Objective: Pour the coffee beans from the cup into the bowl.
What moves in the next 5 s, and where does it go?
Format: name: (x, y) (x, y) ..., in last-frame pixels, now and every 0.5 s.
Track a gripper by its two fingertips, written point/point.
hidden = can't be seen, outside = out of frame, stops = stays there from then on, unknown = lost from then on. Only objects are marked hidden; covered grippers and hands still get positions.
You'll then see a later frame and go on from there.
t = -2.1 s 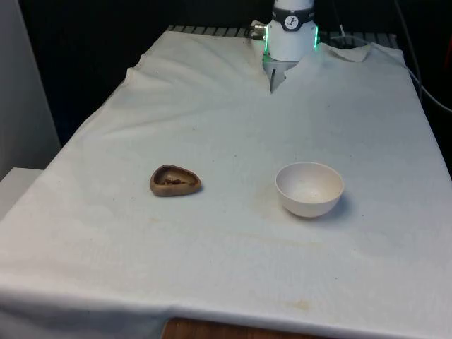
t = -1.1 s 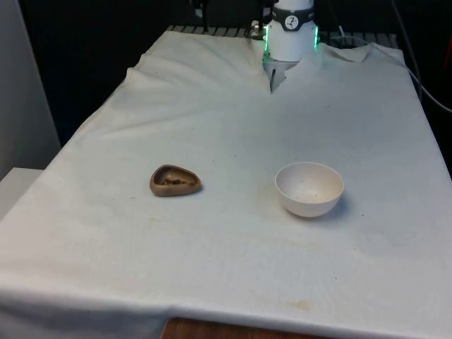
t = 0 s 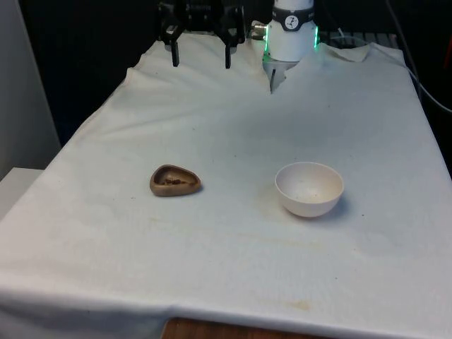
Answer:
black robot gripper: (176, 66)/(228, 68) (176, 81)/(227, 83) (165, 93)/(216, 96) (148, 101)/(199, 102) (130, 109)/(180, 111) (121, 124)/(169, 126) (122, 139)/(169, 140) (125, 151)/(170, 152) (125, 159)/(171, 159) (123, 167)/(169, 167) (121, 174)/(166, 176)

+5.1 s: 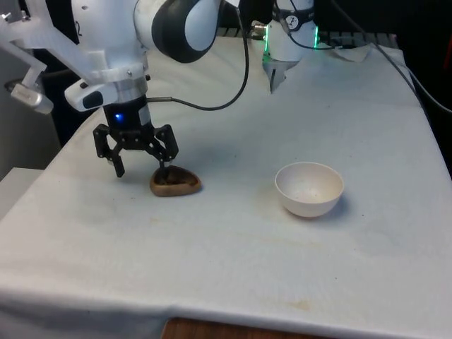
brown wooden cup: (174, 181) (174, 181) (174, 181) (173, 181) (166, 180) (167, 174) (169, 163) (176, 148) (184, 132) (199, 121) (217, 117)
coffee beans: (173, 182) (173, 182) (173, 182) (171, 182) (165, 181) (165, 175) (168, 164) hidden hidden hidden hidden
black robot gripper: (120, 176)/(165, 177) (121, 177)/(166, 177) (122, 178)/(166, 177) (130, 180)/(162, 179) (142, 184)/(151, 182) (141, 179)/(151, 177) (143, 168)/(153, 166) (149, 153)/(159, 150) (156, 137)/(166, 134) (169, 127)/(180, 123) (186, 121)/(198, 118)

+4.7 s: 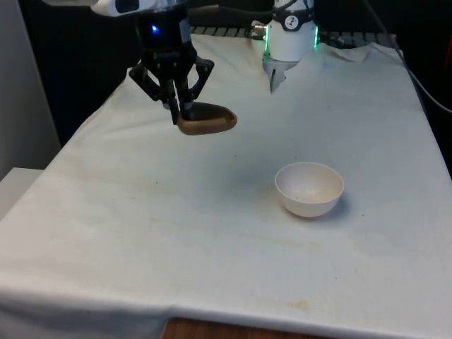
brown wooden cup: (206, 119) (224, 115) (245, 113) (260, 114) (276, 115) (280, 118) (285, 120) (287, 121) (285, 121) (285, 123) (286, 125)
black robot gripper: (176, 124)/(187, 120) (193, 119)/(205, 116) (213, 117)/(226, 114) (228, 117)/(242, 113) (244, 116)/(258, 113) (250, 115)/(263, 113) (255, 114)/(268, 114) (258, 112)/(271, 113) (258, 107)/(270, 109) (260, 107)/(271, 110) (264, 105)/(274, 109)

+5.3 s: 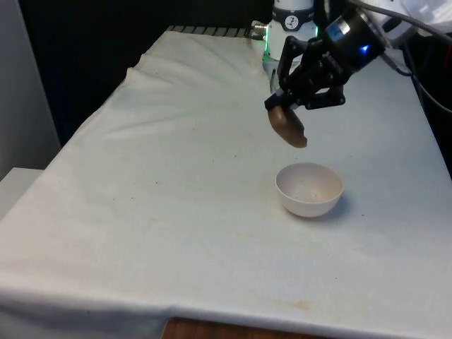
brown wooden cup: (287, 126) (287, 125) (287, 125) (301, 127) (305, 124) (303, 123) (300, 124) (301, 123) (315, 115) (323, 110) (324, 107)
coffee beans: hidden hidden (293, 138) (304, 139) (307, 137) (306, 151) (306, 176) (306, 196) stops
black robot gripper: (266, 105)/(276, 109) (269, 101)/(278, 107) (270, 98)/(280, 105) (286, 100)/(294, 107) (293, 96)/(300, 103) (292, 93)/(300, 101) (291, 95)/(299, 103) (294, 94)/(301, 103) (311, 86)/(318, 96) (320, 81)/(327, 91) (322, 78)/(328, 88)

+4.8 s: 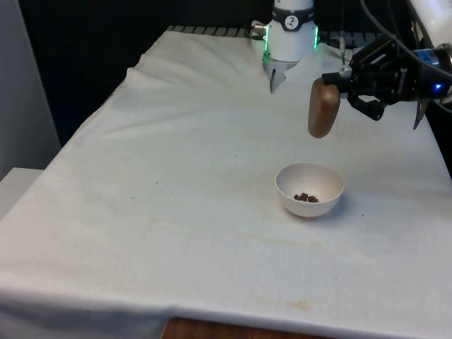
brown wooden cup: (324, 107) (324, 108) (321, 112) (321, 110) (318, 116) (316, 122) (315, 128) (315, 133) (315, 137) (317, 141) (322, 143)
black robot gripper: (322, 78)/(328, 88) (321, 78)/(328, 88) (318, 80)/(325, 90) (315, 78)/(323, 88) (311, 85)/(319, 94) (307, 92)/(315, 101) (304, 98)/(313, 106) (302, 104)/(311, 111) (300, 109)/(311, 116) (300, 115)/(312, 120) (303, 118)/(315, 123)

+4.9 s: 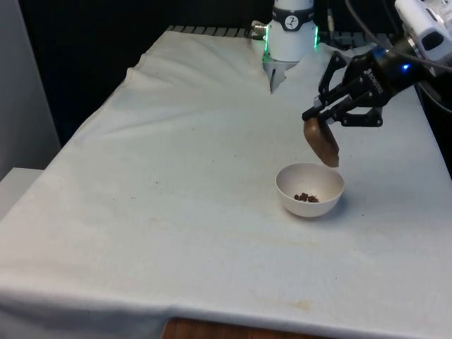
brown wooden cup: (321, 142) (324, 147) (327, 151) (331, 156) (334, 158) (334, 155) (331, 153) (322, 150) (310, 147) (305, 142) (304, 138)
black robot gripper: (303, 117)/(315, 121) (304, 123)/(317, 127) (305, 130)/(318, 133) (306, 136)/(320, 138) (308, 140)/(323, 142) (307, 139)/(321, 140) (303, 138)/(318, 139) (295, 135)/(310, 136) (284, 132)/(299, 132) (280, 128)/(294, 128) (278, 125)/(292, 125)

